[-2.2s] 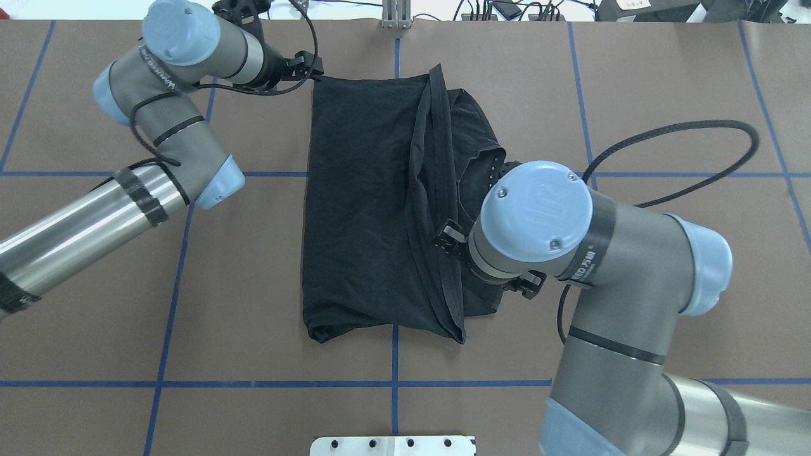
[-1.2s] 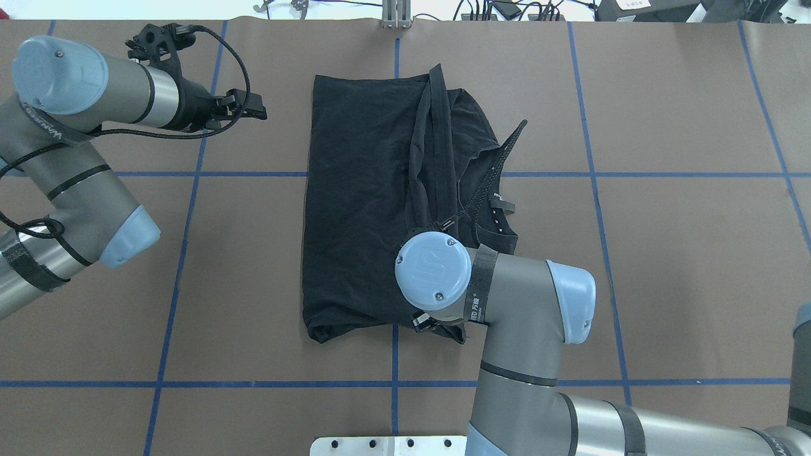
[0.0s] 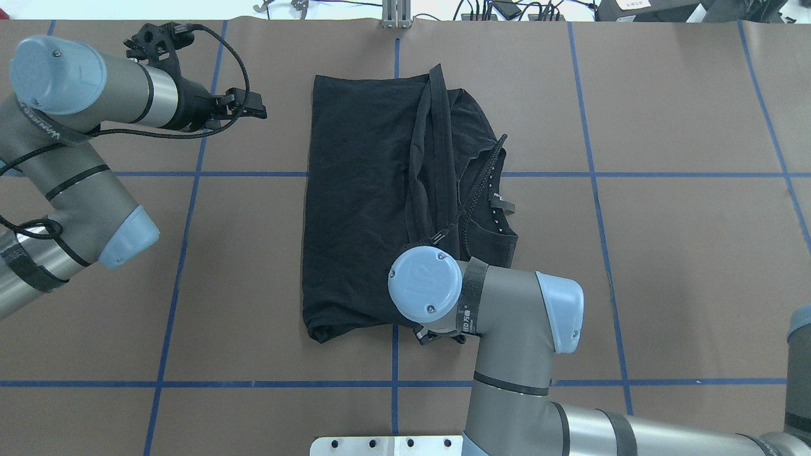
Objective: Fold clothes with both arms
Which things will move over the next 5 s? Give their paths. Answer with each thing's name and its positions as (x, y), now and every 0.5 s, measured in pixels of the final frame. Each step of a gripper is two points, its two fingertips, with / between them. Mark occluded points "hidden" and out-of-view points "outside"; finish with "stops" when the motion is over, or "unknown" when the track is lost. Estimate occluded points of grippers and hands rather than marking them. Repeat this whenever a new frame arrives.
black T-shirt: (398, 205) (398, 205) (398, 205) (398, 205) (398, 205) (398, 205) (398, 205) (405, 212) (415, 225) stops
robot's right gripper: (457, 323)/(457, 323) (459, 316)/(459, 316) (457, 322)/(458, 322) (443, 334)/(467, 319) (438, 340)/(474, 316) (447, 338)/(469, 323) (459, 326)/(459, 326) (487, 326)/(487, 326) (513, 356)/(513, 356) (508, 352)/(524, 347) (469, 302)/(517, 292)

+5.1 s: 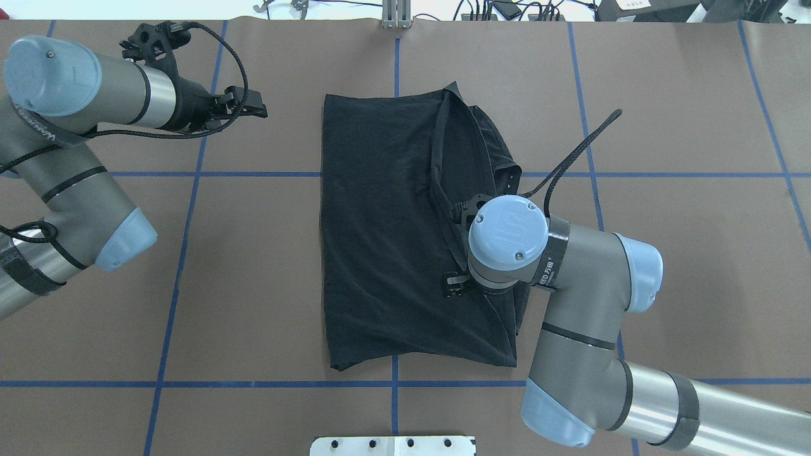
robot's right gripper: (463, 292)/(512, 282) (464, 281)/(506, 272) (466, 281)/(497, 268) (462, 280)/(490, 264) (471, 277)/(482, 270) (478, 273)/(478, 273) (505, 271)/(505, 271) (488, 278)/(488, 278) (466, 289)/(483, 277) (465, 290)/(490, 274) (478, 279)/(480, 277)

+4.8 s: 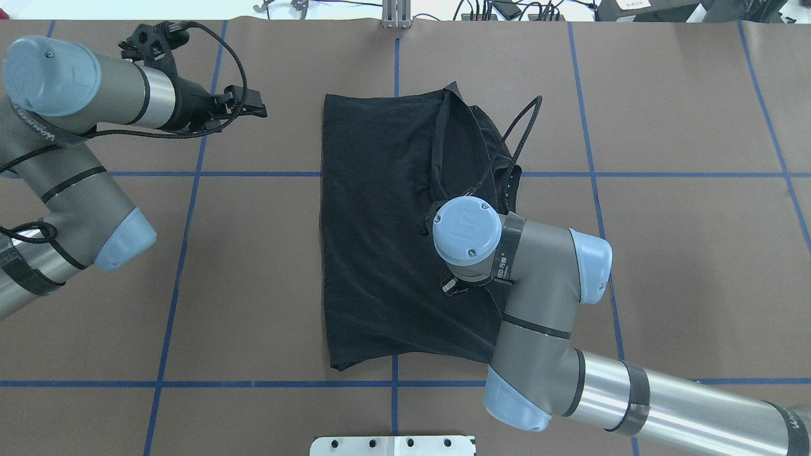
black T-shirt: (418, 231) (420, 232) (429, 237) (432, 240) stops
robot's right gripper: (472, 284)/(484, 276) (480, 275)/(480, 275) (518, 290)/(518, 290) (513, 299)/(529, 295) (490, 288)/(539, 306) (500, 286)/(530, 325) (506, 301)/(532, 339) (505, 308)/(530, 344) (515, 310)/(540, 345) (520, 318)/(536, 341) (524, 325)/(528, 332)

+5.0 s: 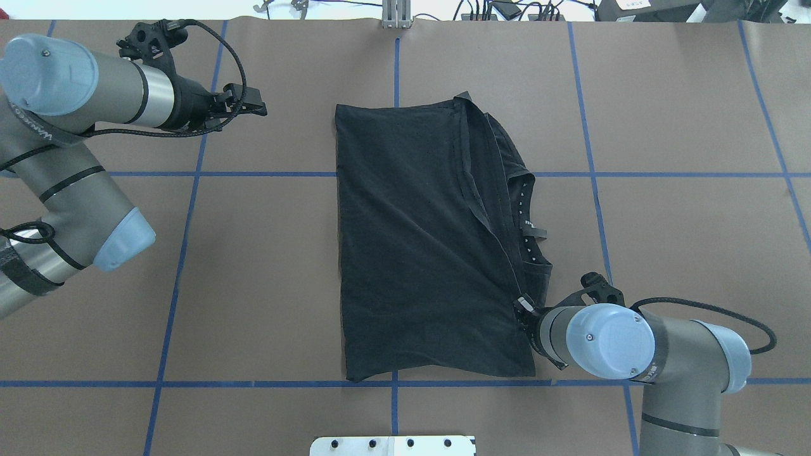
black T-shirt: (435, 242) (435, 242) (435, 243) (435, 244) (435, 244) (435, 244) (435, 246) (436, 251) (437, 243) (438, 222) (436, 205)
robot's left gripper: (222, 125)/(264, 111) (224, 126)/(265, 110) (277, 188)/(312, 157) (316, 316)/(351, 286) (329, 365)/(360, 342) (339, 381)/(363, 365) (348, 379)/(360, 371) (358, 374)/(358, 374) (361, 373)/(361, 372) (344, 262)/(344, 262) (347, 177)/(347, 177)
robot's right gripper: (523, 325)/(529, 333) (523, 326)/(524, 328) (524, 330)/(526, 332) (524, 330)/(525, 332) (523, 329)/(525, 331) (523, 329)/(524, 331) (524, 329)/(525, 331) (523, 330)/(525, 332) (548, 318)/(550, 321) (535, 233)/(536, 235) (510, 170)/(511, 172)

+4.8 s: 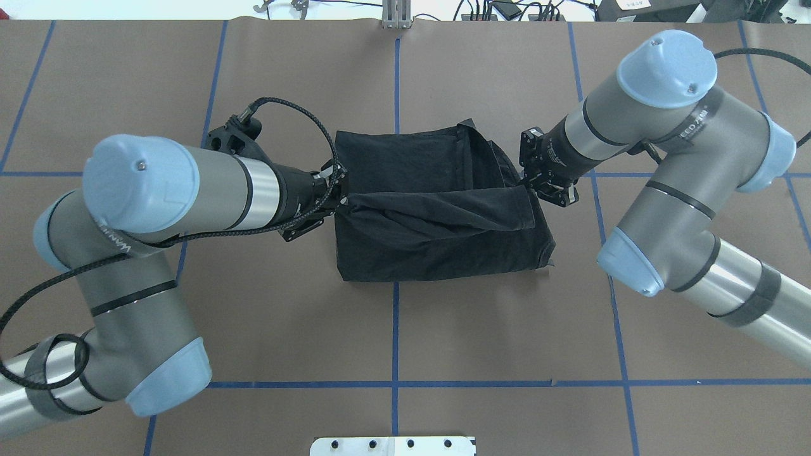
black T-shirt: (437, 208) (433, 200) (428, 191) stops
robot's left gripper: (346, 203)/(346, 203) (344, 131)/(344, 131) (303, 97)/(325, 77) (288, 85)/(323, 54) (249, 86)/(291, 60) (229, 91)/(271, 66) (227, 93)/(269, 67) (222, 91)/(263, 65) (202, 94)/(246, 73) (152, 110)/(199, 106) (55, 113)/(102, 124)
robot's right gripper: (520, 187)/(521, 189) (496, 139)/(497, 140) (470, 74)/(491, 98) (447, 60)/(478, 93) (434, 149)/(461, 171) (451, 179)/(451, 179) (460, 133)/(460, 133) (480, 100)/(480, 100) (496, 78)/(496, 78) (571, 107)/(571, 107) (665, 143)/(690, 147)

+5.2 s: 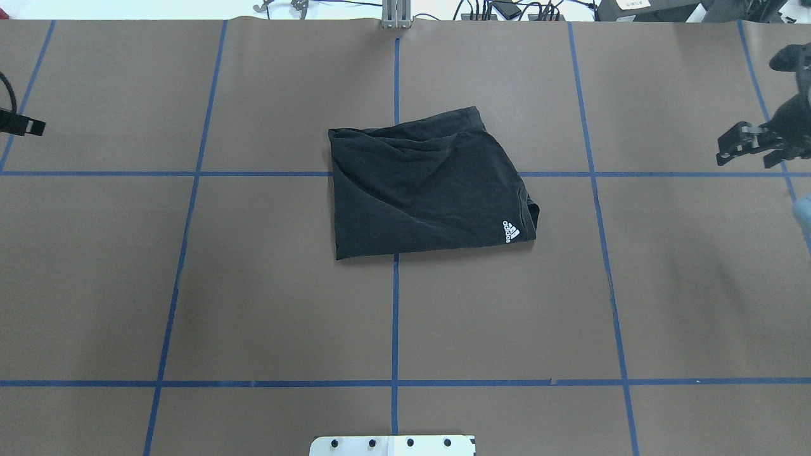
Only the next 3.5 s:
robot's left gripper: outside/(40, 129) outside outside outside outside outside outside outside
robot's right gripper: (723, 162)/(765, 164) outside outside outside outside outside outside outside

